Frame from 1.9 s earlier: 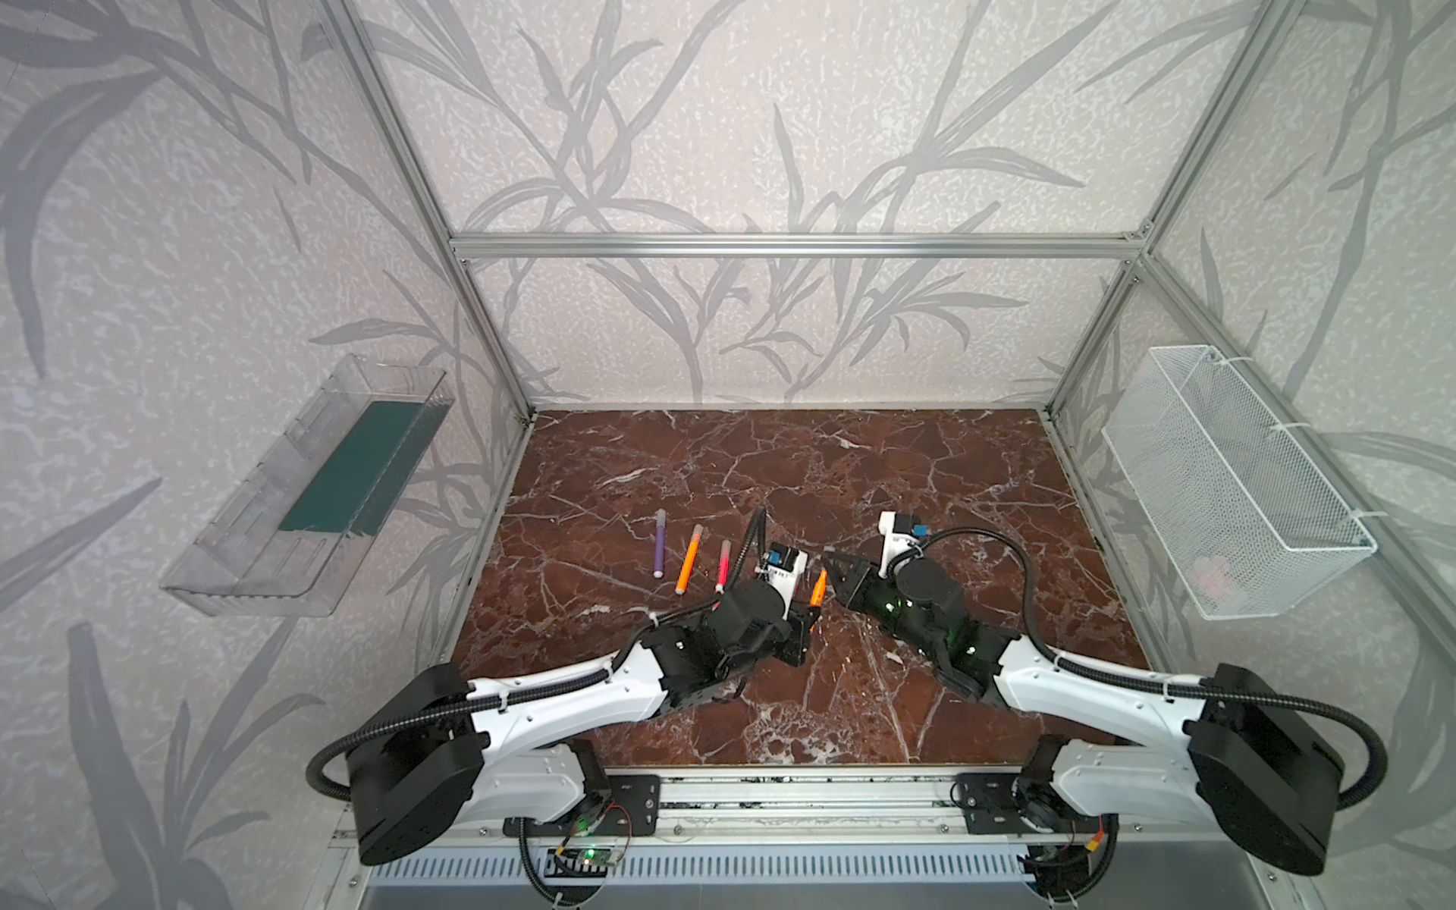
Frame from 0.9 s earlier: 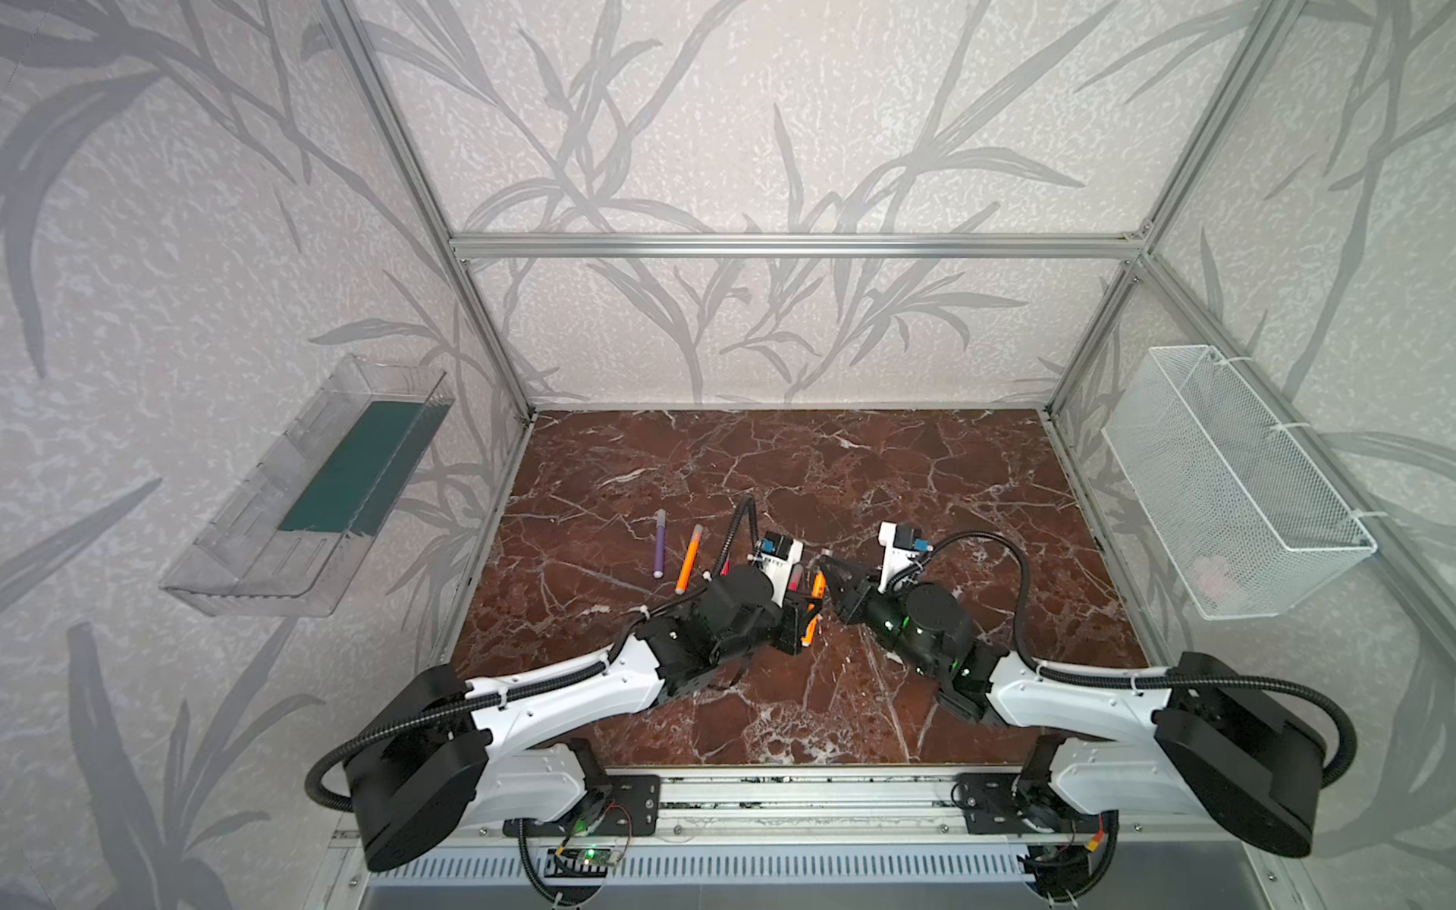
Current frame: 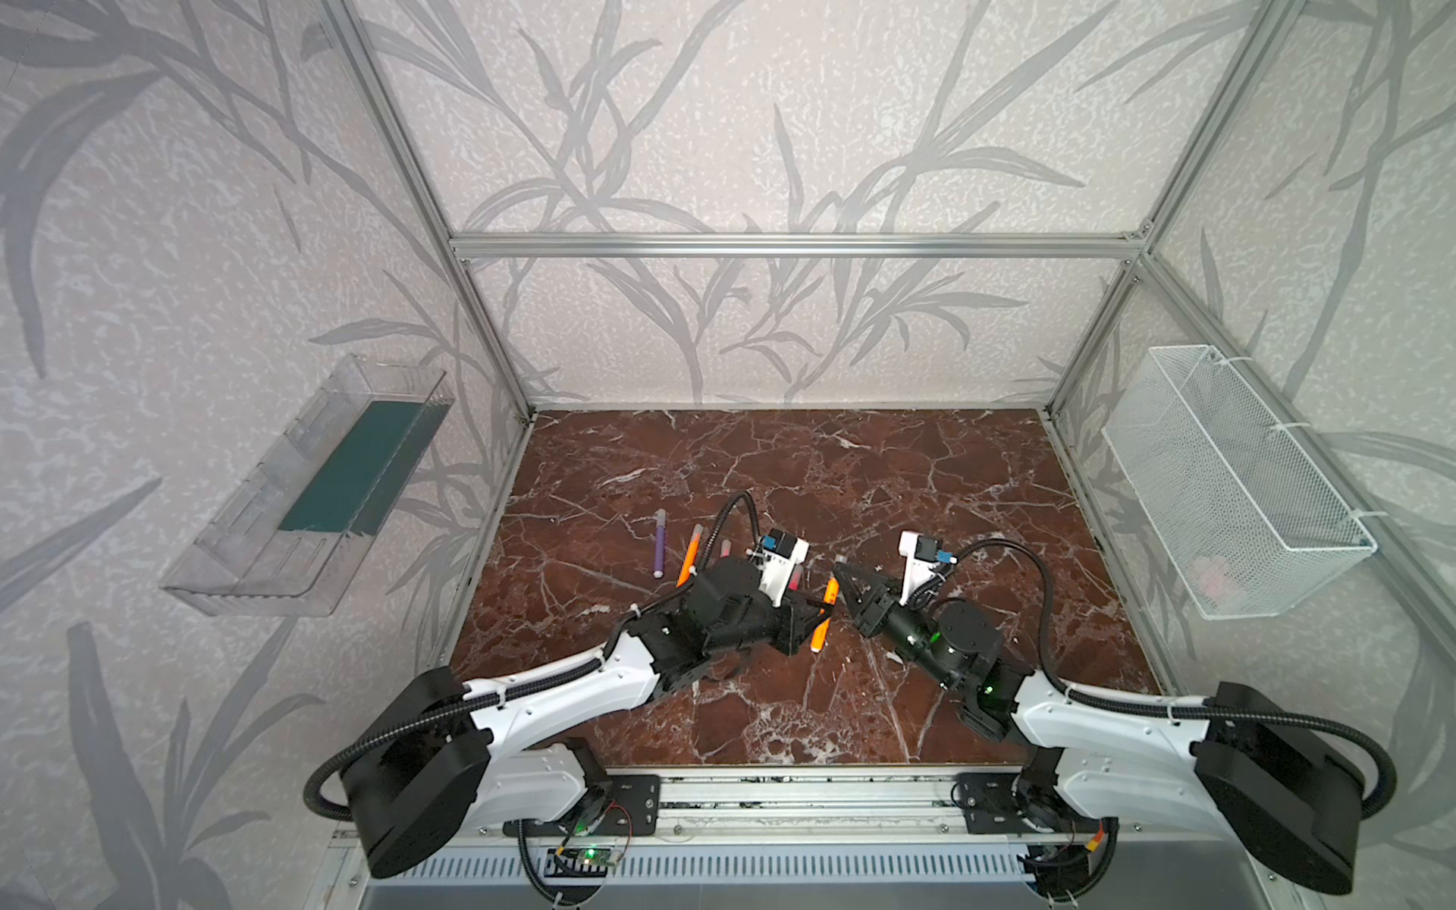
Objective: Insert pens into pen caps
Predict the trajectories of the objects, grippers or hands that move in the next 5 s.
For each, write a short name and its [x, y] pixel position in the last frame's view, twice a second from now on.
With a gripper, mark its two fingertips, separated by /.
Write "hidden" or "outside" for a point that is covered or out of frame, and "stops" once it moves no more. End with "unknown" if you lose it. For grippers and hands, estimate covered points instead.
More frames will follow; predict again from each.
orange pen: [824, 614] [828, 614] [804, 571] [809, 562] [824, 597] [824, 612] stops
translucent pen cap: [837, 573] [837, 576] [803, 533] [808, 526] hidden hidden [835, 582] stops
left gripper: [821, 605]/[830, 612] [826, 603]/[835, 612] [804, 566]/[811, 575] [805, 562]/[816, 569] [817, 595]/[833, 601] [817, 607]/[835, 614] [730, 547]/[756, 549] [605, 544]/[640, 539] [557, 560]/[596, 555] [542, 557]/[622, 530] [546, 555]/[628, 530]
right gripper: [833, 571]/[842, 564] [833, 571]/[842, 564] [833, 601]/[842, 591] [857, 599]/[865, 588] [885, 589]/[893, 577] [898, 586]/[907, 574] [933, 561]/[944, 548] [946, 550]/[961, 538] [934, 553]/[950, 544] stops

